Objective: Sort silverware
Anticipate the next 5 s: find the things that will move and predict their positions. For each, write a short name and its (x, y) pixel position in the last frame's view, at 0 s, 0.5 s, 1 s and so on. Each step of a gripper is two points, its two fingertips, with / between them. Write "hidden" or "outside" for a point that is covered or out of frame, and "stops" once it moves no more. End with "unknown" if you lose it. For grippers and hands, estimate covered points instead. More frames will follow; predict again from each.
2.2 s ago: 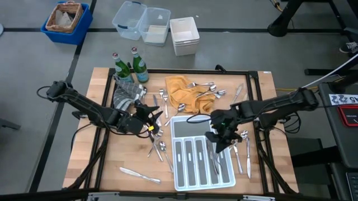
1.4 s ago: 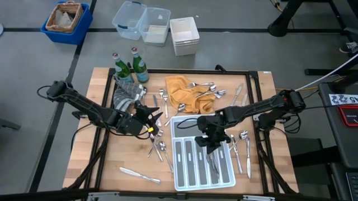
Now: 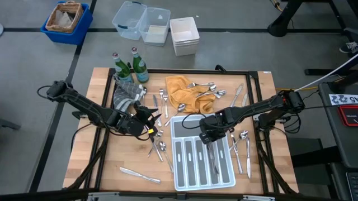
robot's left gripper: (159, 110)/(161, 114) (161, 123)/(162, 128) (153, 135)/(155, 138) (148, 139)/(152, 140) (153, 144)/(157, 144) (152, 146)/(156, 145) (153, 144)/(153, 143) (150, 142)/(150, 142) (149, 148)/(150, 148) (151, 149)/(154, 150) (152, 149)/(154, 150)
robot's right gripper: (211, 141)/(214, 140) (208, 145)/(210, 143) (187, 145)/(189, 143) (187, 144)/(188, 143) (186, 143)/(188, 142) stops

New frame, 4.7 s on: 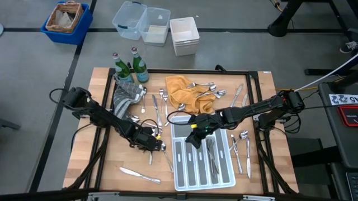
robot's left gripper: (151, 150)/(154, 150) (152, 150)/(154, 150) (150, 149)/(153, 150) (151, 144)/(154, 144) (150, 138)/(152, 138) (153, 142)/(155, 142) (152, 146)/(155, 146) (148, 143)/(151, 143) (146, 141)/(149, 142) stops

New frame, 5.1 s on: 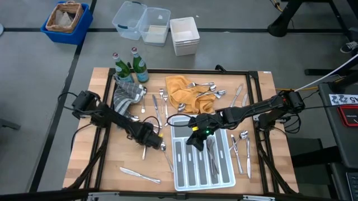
silver table knife: (148, 141) (147, 140) (147, 140) (150, 141) (159, 145) (172, 153) (177, 164) stops
robot's left gripper: (145, 141)/(147, 142) (146, 140)/(147, 140) (147, 139)/(148, 140) (151, 141)/(152, 142) (160, 145)/(161, 145) (173, 152)/(174, 152) (178, 162)/(179, 162) (178, 162)/(179, 162) (178, 163)/(179, 163) (178, 162)/(179, 162) (179, 162)/(182, 162)
robot's right gripper: (187, 144)/(188, 142) (188, 144)/(189, 141) (191, 141)/(191, 139) (196, 139)/(196, 137) (199, 138)/(200, 136) (201, 136)/(202, 133) (201, 130)/(202, 127) (201, 130)/(202, 127) (201, 128)/(202, 126) (200, 128)/(202, 125) (203, 122)/(205, 119)

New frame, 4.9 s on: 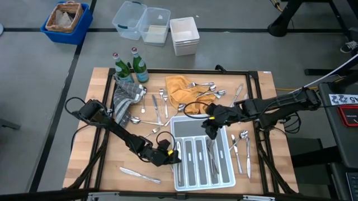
silver table knife: (236, 97) (236, 97) (236, 97) (236, 97) (236, 97) (236, 97) (236, 97) (236, 97) (235, 97) (231, 93) (224, 86)
robot's left gripper: (178, 162)/(181, 162) (178, 153)/(180, 154) (166, 129)/(168, 131) (164, 113)/(167, 116) (164, 106)/(166, 108) (164, 106)/(166, 108) (164, 106)/(166, 108) (164, 106)/(166, 108) (163, 106)/(166, 108) (159, 107)/(161, 109) (155, 103)/(157, 106)
robot's right gripper: (202, 125)/(203, 123) (210, 108)/(213, 107) (226, 95)/(229, 95) (234, 94)/(237, 94) (236, 94)/(239, 95) (234, 95)/(237, 97) (235, 97)/(238, 98) (235, 99)/(237, 100) (235, 98)/(236, 98) (232, 93)/(233, 94) (224, 86)/(224, 86)

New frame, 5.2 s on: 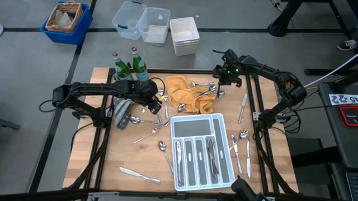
silver table knife: (220, 83) (203, 97) (190, 122) (186, 141) (184, 152) (182, 162) stops
robot's left gripper: (155, 103)/(157, 106) (155, 101)/(157, 104) (154, 104)/(156, 107) (154, 107)/(156, 110) (154, 120)/(156, 122) (149, 150)/(151, 153) (137, 171)/(139, 174) (136, 186)/(140, 187) (133, 176)/(137, 177) (132, 173)/(136, 173) (131, 173)/(135, 173)
robot's right gripper: (218, 85)/(219, 85) (202, 98)/(203, 98) (188, 124)/(189, 124) (182, 152)/(183, 152) (182, 163)/(182, 163) (182, 163)/(183, 163) (180, 163)/(184, 162) (181, 166)/(184, 165) (177, 169)/(180, 167) stops

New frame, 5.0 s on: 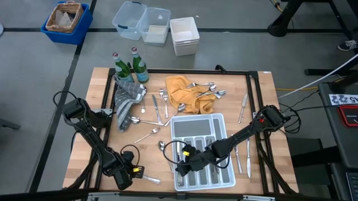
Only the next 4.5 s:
silver table knife: (140, 175) (138, 169) (136, 162) (135, 157) stops
robot's left gripper: (131, 173)/(135, 173) (130, 168)/(134, 168) (129, 153)/(132, 155) (130, 150)/(134, 152) (138, 163)/(142, 163) (140, 164)/(143, 164) (139, 164)/(141, 164) (137, 164)/(139, 164) stops
robot's right gripper: (176, 170)/(178, 168) (173, 172)/(175, 170) (172, 172)/(174, 170) (172, 171)/(174, 169) (173, 160)/(174, 158) (192, 149)/(193, 146) stops

